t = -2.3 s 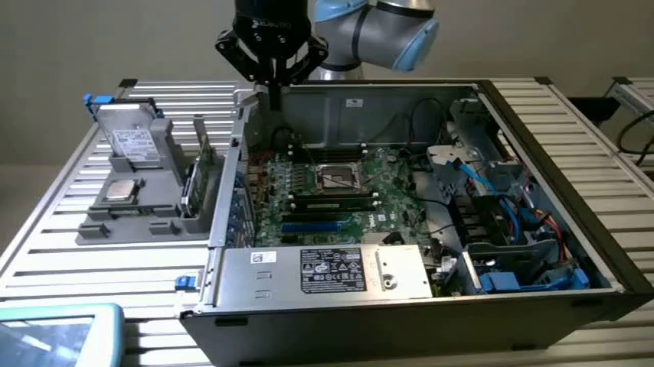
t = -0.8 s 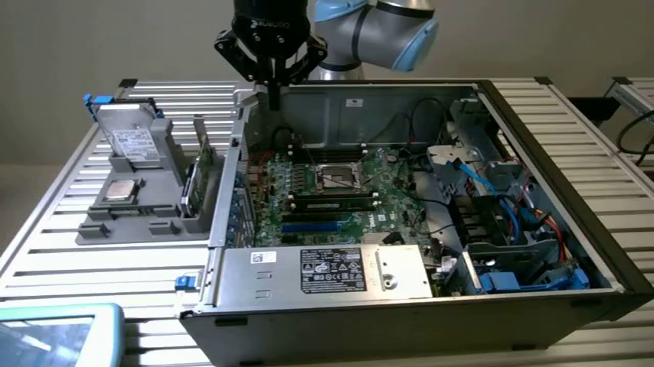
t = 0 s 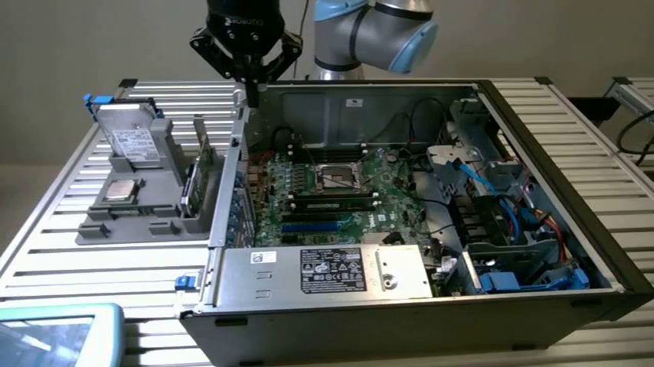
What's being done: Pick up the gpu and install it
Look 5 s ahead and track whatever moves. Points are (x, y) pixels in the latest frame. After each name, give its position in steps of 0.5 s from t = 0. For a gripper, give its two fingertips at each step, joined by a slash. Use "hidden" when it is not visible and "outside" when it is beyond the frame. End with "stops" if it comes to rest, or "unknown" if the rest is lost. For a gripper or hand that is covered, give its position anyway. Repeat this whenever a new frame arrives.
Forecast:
gripper: (254, 103)/(253, 103) (249, 103)/(248, 103) (236, 102)/(236, 102) (225, 102)/(224, 102) (213, 103)/(212, 103) (200, 104)/(200, 104) (191, 106)/(190, 106) (183, 106)/(183, 106) (175, 106)/(175, 106) (169, 105)/(169, 105) (165, 104)/(165, 104)

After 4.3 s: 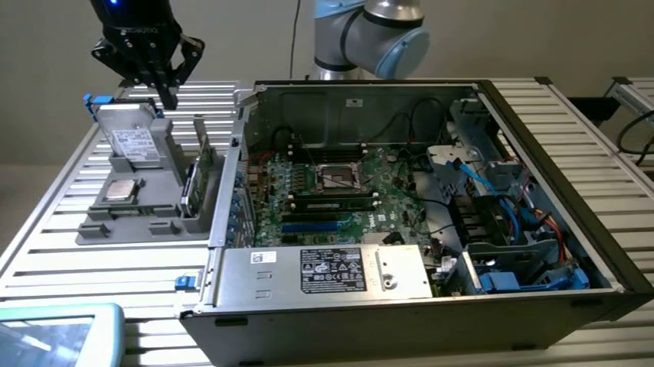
gripper: (171, 105)/(171, 105) (166, 104)/(166, 104) (164, 103)/(164, 103) (164, 103)/(164, 103) (164, 103)/(164, 103) (165, 103)/(164, 103) (171, 103)/(158, 103) (175, 105)/(149, 106) (175, 110)/(146, 110) (177, 114)/(149, 114) (179, 119)/(151, 120)

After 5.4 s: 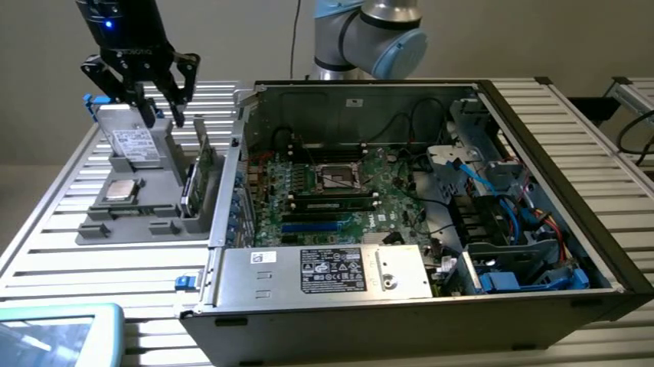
gripper: (179, 123)/(152, 123) (178, 125)/(151, 125) (179, 126)/(152, 127) (181, 129)/(154, 129) (182, 135)/(155, 135) (184, 140)/(157, 140) (186, 144)/(160, 144) (188, 147)/(163, 147) (190, 152)/(165, 151) (192, 156)/(168, 156) (195, 159)/(170, 159)

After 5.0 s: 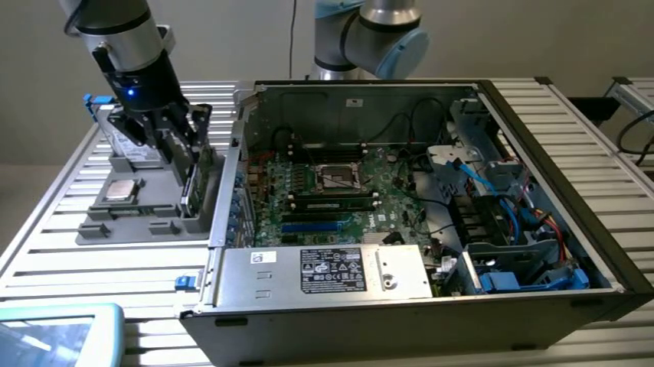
gripper: (195, 159)/(170, 159) (195, 164)/(171, 165) (197, 168)/(173, 168) (198, 169)/(175, 170) (200, 171)/(176, 172) (201, 173)/(178, 173) (202, 175)/(179, 175) (205, 177)/(182, 177) stops

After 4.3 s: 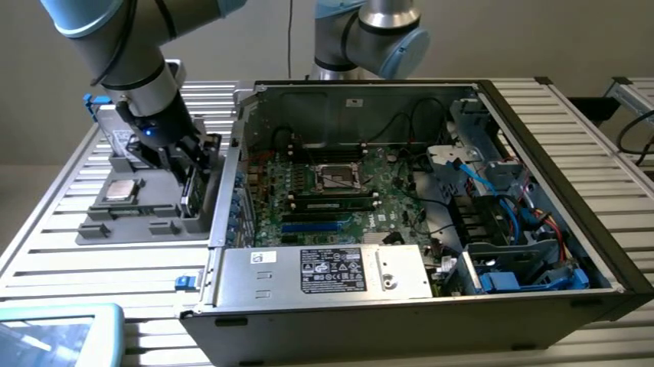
gripper: (206, 177)/(183, 177) (206, 178)/(183, 178) (206, 179)/(184, 179) (207, 179)/(184, 179) (207, 180)/(184, 179) (201, 180)/(189, 180) (200, 180)/(190, 180) (200, 179)/(189, 179) (198, 177)/(188, 176) (198, 175)/(187, 175) (195, 169)/(184, 169)

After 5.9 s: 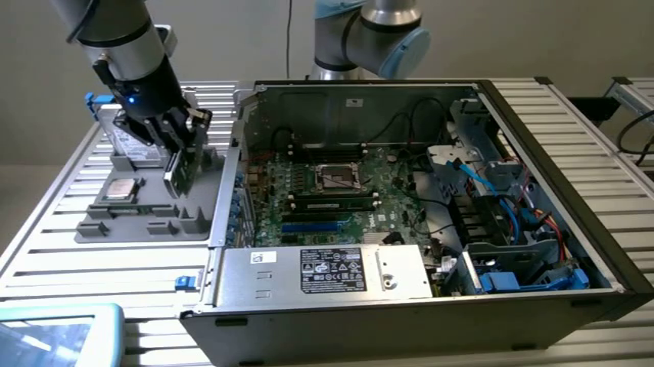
green graphics card: (184, 157) (180, 148) (175, 138) (171, 128) (167, 115) (162, 105) (162, 98) (170, 98) (177, 97) (185, 96) (192, 95)
gripper: (189, 157)/(178, 157) (185, 146)/(174, 146) (181, 135)/(169, 135) (176, 123)/(164, 122) (171, 111)/(158, 110) (166, 100)/(153, 100) (163, 90)/(148, 90) (160, 84)/(145, 83) (169, 84)/(154, 83) (184, 86)/(169, 85) (201, 87)/(186, 86)

